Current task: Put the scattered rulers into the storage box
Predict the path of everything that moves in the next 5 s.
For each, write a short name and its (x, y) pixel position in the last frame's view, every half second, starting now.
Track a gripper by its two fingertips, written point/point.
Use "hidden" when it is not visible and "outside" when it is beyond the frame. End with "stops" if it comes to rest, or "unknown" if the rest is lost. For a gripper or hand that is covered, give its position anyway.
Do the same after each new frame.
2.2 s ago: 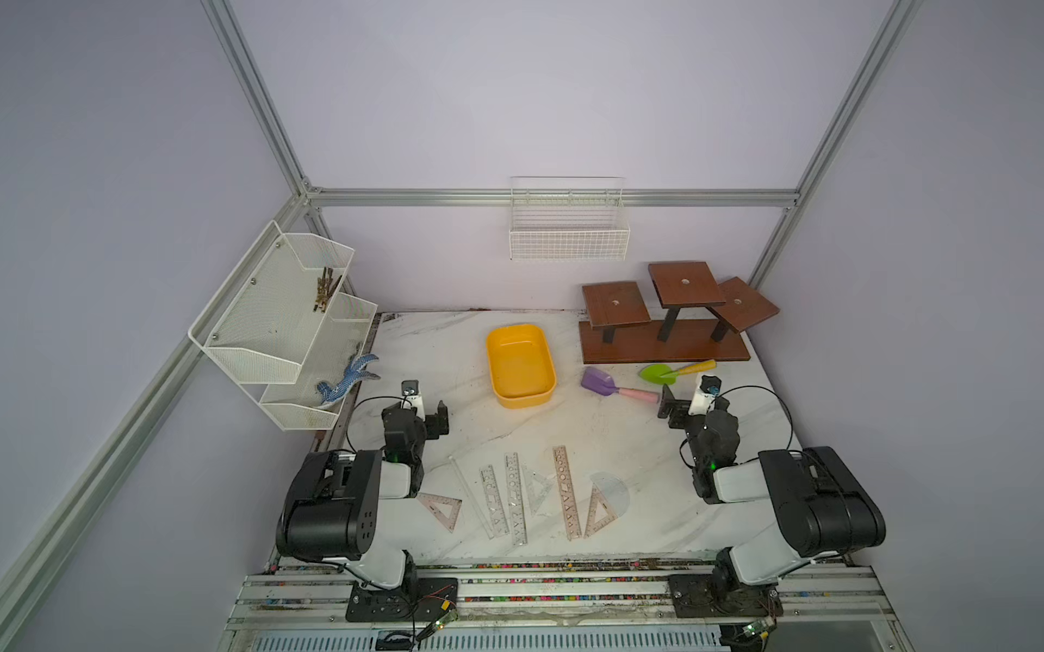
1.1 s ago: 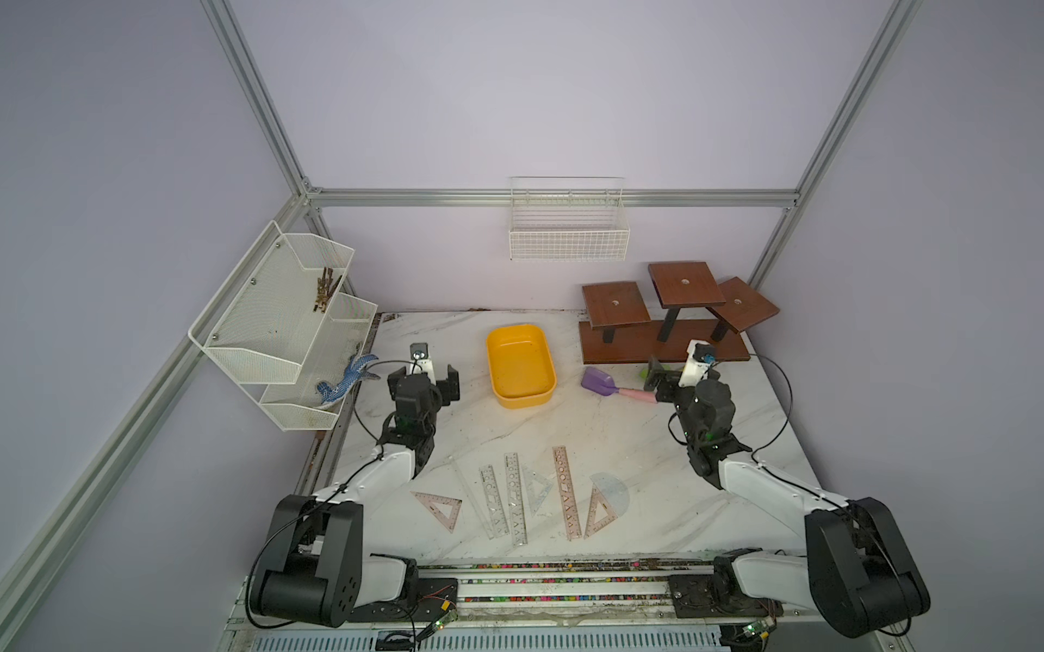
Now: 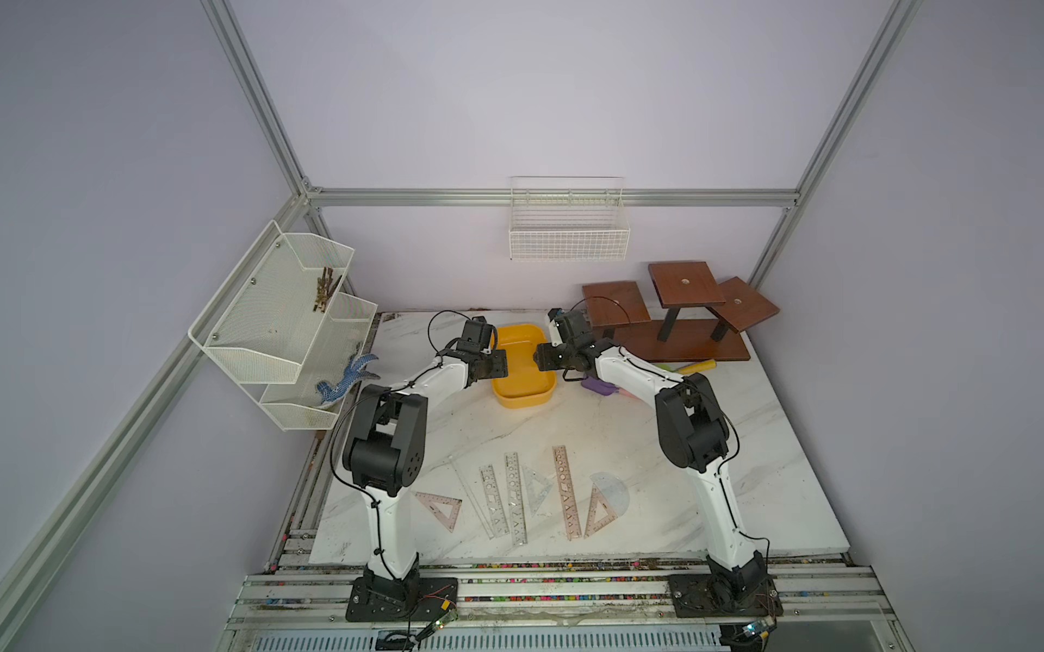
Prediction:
yellow storage box: (520, 363) (526, 373) (531, 382) stops
robot's left gripper: (481, 365)/(505, 363) (496, 374)/(510, 373) (501, 391)/(515, 390) (494, 396)/(517, 394) (481, 407)/(508, 404) (444, 475)/(469, 466) (436, 472)/(459, 463) (403, 464)/(425, 450) (403, 460)/(427, 446) (402, 458)/(427, 444) (410, 444)/(434, 431)
robot's right gripper: (534, 356)/(551, 354) (544, 377)/(553, 377) (551, 395)/(561, 395) (547, 400)/(561, 399) (555, 413)/(571, 409) (524, 466)/(537, 458) (510, 470)/(522, 462) (463, 500)/(475, 488) (463, 498)/(474, 488) (465, 495)/(469, 491) (475, 469)/(479, 465)

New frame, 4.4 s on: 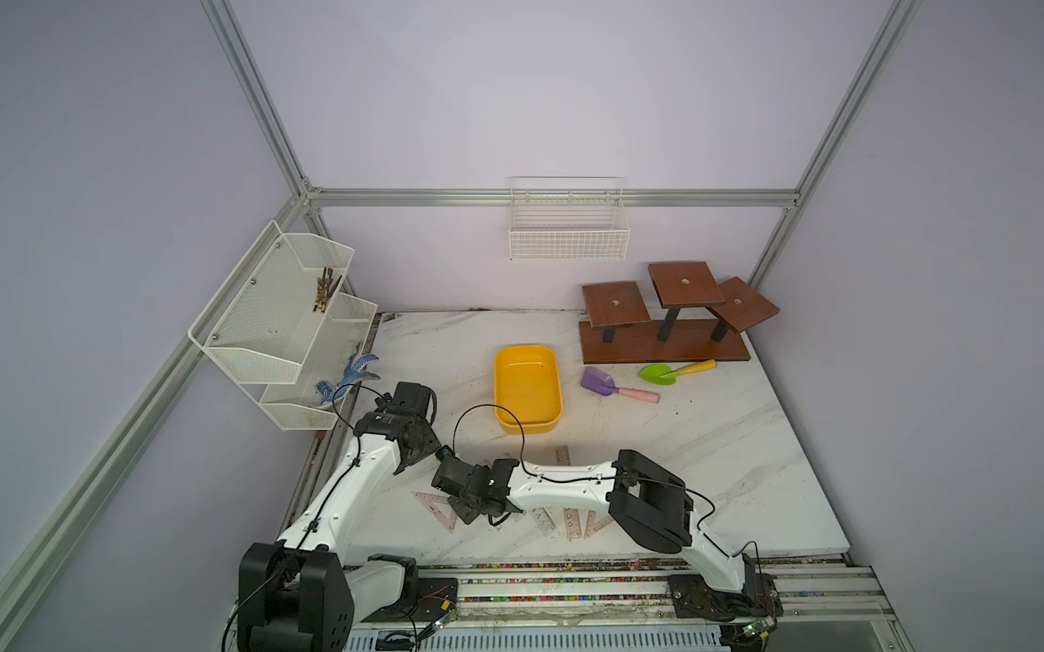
clear plain ruler: hidden hidden (511, 363) (512, 388) (514, 391) (516, 392) (520, 394) (524, 396) (524, 396) (527, 397) (536, 399)
robot's left gripper: (402, 458)/(427, 444) (407, 450)/(432, 436) (441, 415)/(464, 404) (450, 411)/(473, 401) (454, 401)/(480, 393) (455, 402)/(480, 394) (456, 405)/(481, 397) (457, 407)/(483, 399) (467, 420)/(494, 411) (485, 443)/(509, 431) (489, 435)/(513, 422)
robot's right gripper: (464, 496)/(468, 492) (473, 482)/(478, 479) (505, 346)/(509, 346) (504, 373)/(508, 373) (503, 378)/(507, 378) (509, 376)/(514, 376) (517, 384)/(521, 384) (519, 391)/(523, 390) (516, 378)/(535, 376) (536, 429)/(549, 424) (527, 409)/(540, 403)

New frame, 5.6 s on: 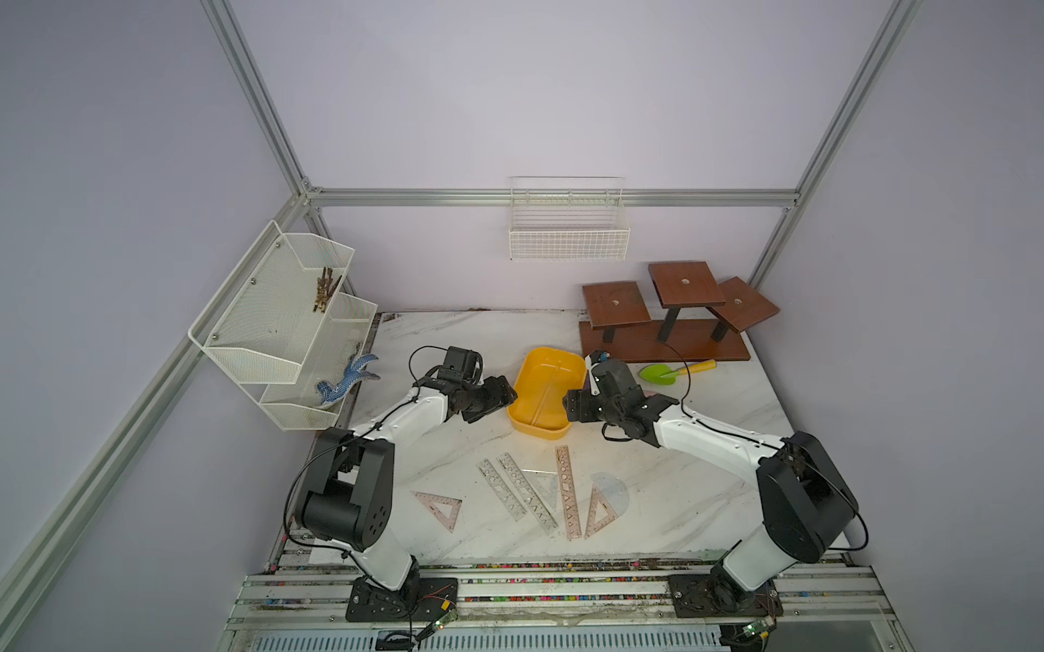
yellow storage box: (546, 391) (531, 382) (517, 372) stops
clear plain ruler: (542, 399) (528, 390) (516, 380) stops
robot's left gripper: (492, 408)/(517, 396) (497, 413)/(518, 401) (490, 411)/(510, 398) (478, 424)/(501, 411) (475, 490)/(500, 478) (482, 480)/(503, 468) (477, 480)/(497, 468) (481, 480)/(500, 468) (489, 472)/(507, 461) (483, 480)/(498, 471) (481, 483)/(496, 474)
robot's right gripper: (563, 401)/(593, 399) (539, 397)/(564, 396) (524, 379)/(546, 377) (543, 390)/(560, 385) (517, 504)/(528, 495) (508, 506)/(518, 498) (499, 508)/(508, 500) (501, 493)/(508, 488) (500, 507)/(508, 501) (509, 484)/(510, 484) (502, 481)/(504, 481)

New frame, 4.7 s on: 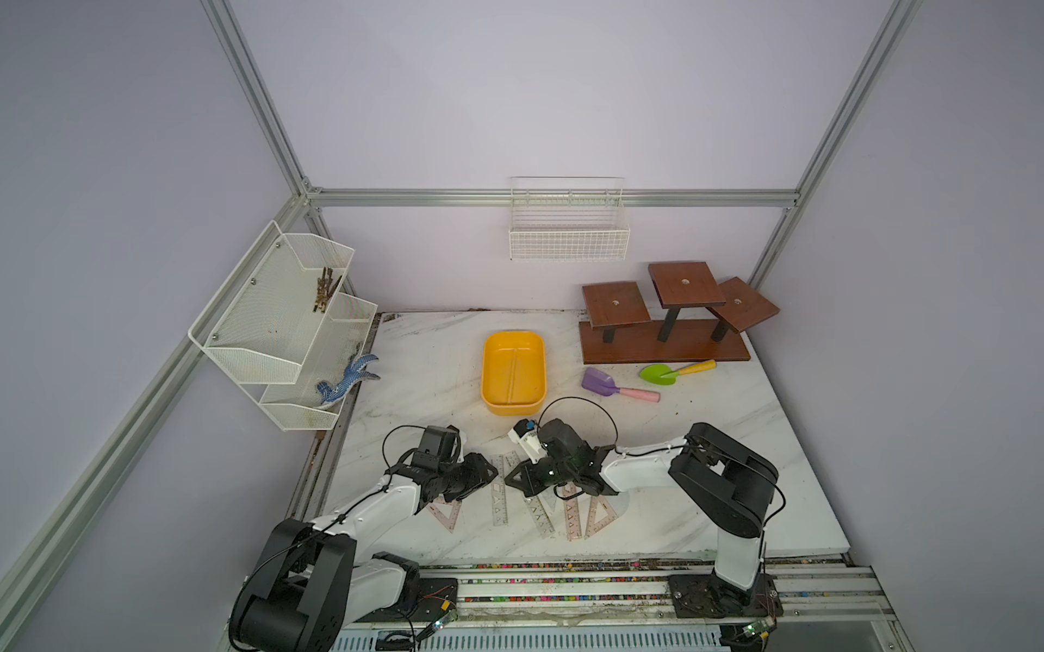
short clear stencil ruler: (498, 491) (498, 491) (496, 491) (494, 491) (494, 491) (494, 491) (491, 489) (491, 488) (497, 455) (506, 426) (509, 407)
robot's left gripper: (481, 483)/(497, 473) (481, 483)/(497, 474) (483, 482)/(499, 473) (484, 482)/(497, 474) (473, 489)/(488, 478) (476, 488)/(490, 477) (483, 482)/(495, 473) (487, 482)/(491, 479) (489, 450)/(490, 450) (506, 412)/(506, 411) (503, 408)/(508, 400)
robot's right gripper: (506, 481)/(507, 481) (502, 484)/(503, 483) (501, 483)/(502, 482) (499, 481)/(500, 480) (498, 480)/(499, 480) (496, 481)/(497, 480) (494, 479)/(496, 479) (494, 476)/(495, 476) (507, 434)/(513, 432) (509, 422)/(511, 428) (508, 412)/(508, 413)

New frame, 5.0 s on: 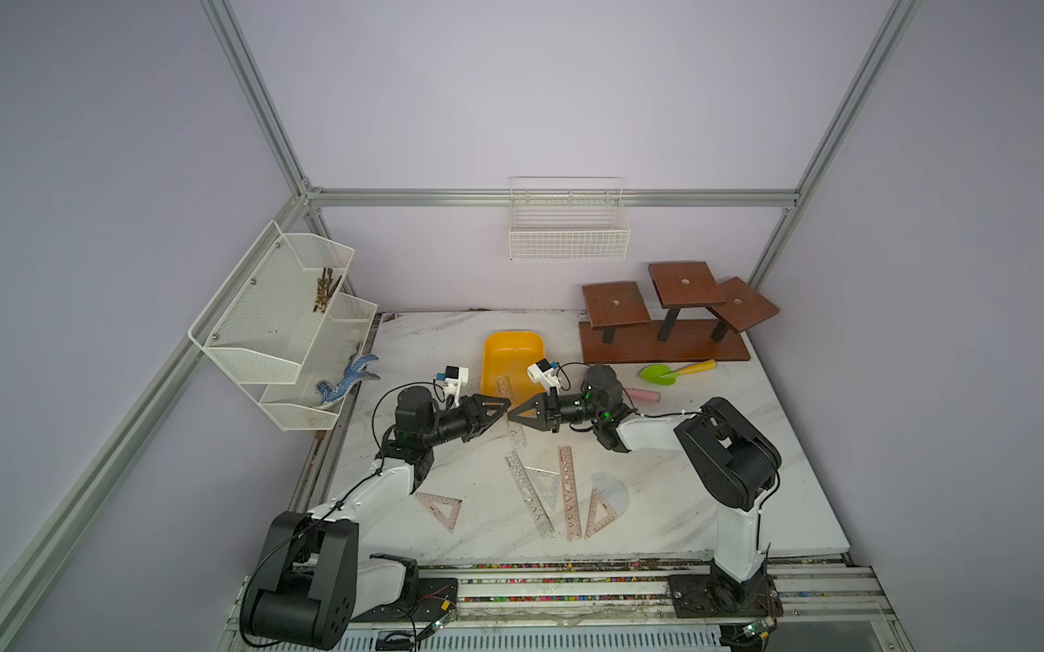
short clear stencil ruler: (509, 411) (506, 347) (502, 373) stops
robot's left gripper: (505, 408)/(509, 402) (463, 384)/(481, 374) (459, 409)/(479, 399) (461, 412)/(480, 401) (462, 411)/(481, 401) (471, 425)/(492, 415) (492, 487)/(515, 477) (496, 490)/(518, 479) stops
robot's right gripper: (509, 415)/(509, 416) (499, 350)/(500, 351) (496, 376)/(497, 376) (492, 382)/(495, 382) (491, 380)/(499, 381) (500, 370)/(514, 369) (534, 492)/(547, 486) (532, 507)/(543, 502) (516, 510)/(527, 505) (519, 485)/(520, 485) (519, 489)/(520, 489)

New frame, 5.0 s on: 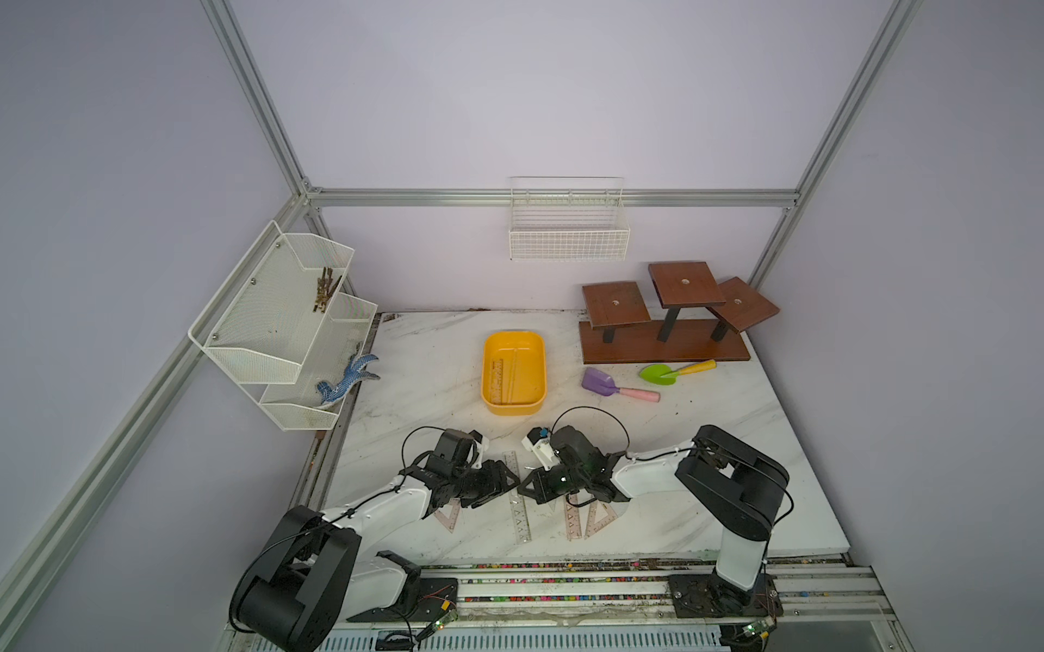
long clear stencil ruler: (517, 496) (516, 496) (513, 494) (512, 494) (518, 449) (524, 419) (524, 411) (524, 409) (514, 377) (505, 361) (502, 370)
robot's left gripper: (500, 492)/(519, 482) (504, 489)/(522, 480) (507, 489)/(520, 482) (511, 489)/(514, 488) (516, 457)/(516, 457) (523, 411)/(523, 411) (521, 403)/(522, 403) (523, 403)/(523, 402) (499, 388)/(511, 377) (468, 396)/(490, 384) (468, 397)/(489, 386)
robot's right gripper: (519, 490)/(520, 489) (519, 488)/(520, 488) (516, 486)/(517, 485) (516, 484)/(517, 484) (528, 450)/(531, 449) (530, 418)/(531, 423) (530, 413)/(531, 418) (526, 411)/(527, 412) (509, 376)/(510, 377) (501, 360)/(502, 360) (496, 375)/(497, 376)

